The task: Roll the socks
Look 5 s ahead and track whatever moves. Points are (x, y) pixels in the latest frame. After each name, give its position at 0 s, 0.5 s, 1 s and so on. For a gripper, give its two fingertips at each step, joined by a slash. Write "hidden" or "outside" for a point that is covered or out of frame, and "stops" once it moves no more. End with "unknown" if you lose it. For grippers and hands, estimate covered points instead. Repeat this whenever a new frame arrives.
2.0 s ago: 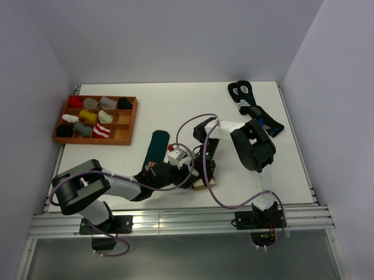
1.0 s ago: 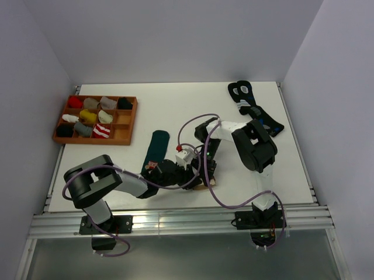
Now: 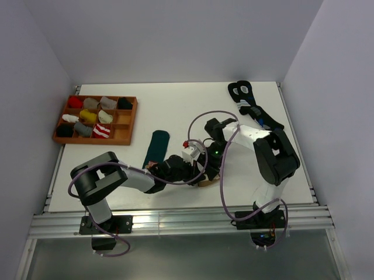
robot's left gripper: (205, 177)/(205, 177) (207, 177)/(207, 177) (207, 175)/(207, 175) (199, 172)/(203, 173) (192, 178)/(198, 178) (204, 186)/(211, 182) (205, 184)/(210, 178) (205, 182)/(211, 176) (204, 181)/(210, 174) (203, 183)/(210, 175) (206, 181)/(212, 173)

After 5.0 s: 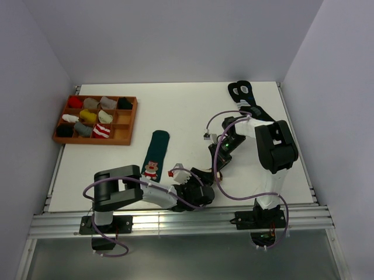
beige and brown rolled sock: (212, 175) (212, 174) (212, 174) (212, 174) (212, 174) (208, 168) (203, 161) (198, 154) (151, 115) (123, 99) (122, 104)
robot's left gripper: (206, 181)/(212, 173) (208, 179)/(213, 171) (208, 177)/(212, 171) (207, 175)/(210, 171) (207, 175)/(209, 170) (204, 171)/(206, 166) (198, 166)/(200, 162) (194, 154)/(198, 151) (148, 117)/(151, 113) (120, 101)/(122, 97) (121, 106)/(123, 103)
robot's right gripper: (213, 173)/(213, 173) (214, 171)/(215, 171) (214, 171)/(215, 171) (215, 171)/(215, 171) (215, 170)/(215, 170) (219, 166)/(223, 163) (224, 158)/(229, 154) (227, 153)/(232, 148) (229, 151)/(234, 146) stops

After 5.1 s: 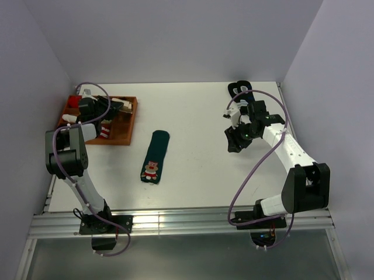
beige and brown rolled sock: (122, 106) (122, 107) (122, 108) (122, 112) stops
robot's left gripper: (120, 107)/(122, 103) (121, 110)/(123, 106) (121, 112)/(123, 108) (121, 119)/(124, 116) (122, 120)/(125, 117) (124, 117)/(127, 114) (123, 118)/(127, 113) (122, 119)/(128, 113) (120, 119)/(126, 114) (117, 119)/(123, 114) (117, 117)/(122, 113)

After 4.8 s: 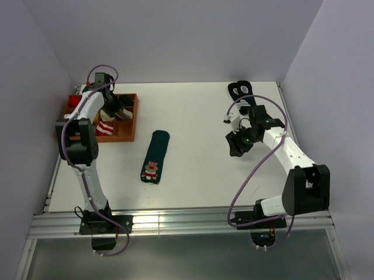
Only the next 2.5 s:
robot's left gripper: (117, 116)/(122, 111) (120, 117)/(124, 114) (120, 117)/(124, 114) (119, 113)/(125, 108) (136, 108)/(143, 103) (176, 137)/(184, 137)
robot's right gripper: (231, 154)/(236, 149) (231, 154)/(236, 149) (231, 155)/(237, 150) (231, 155)/(237, 150) (231, 148)/(237, 142) (229, 142)/(237, 134)

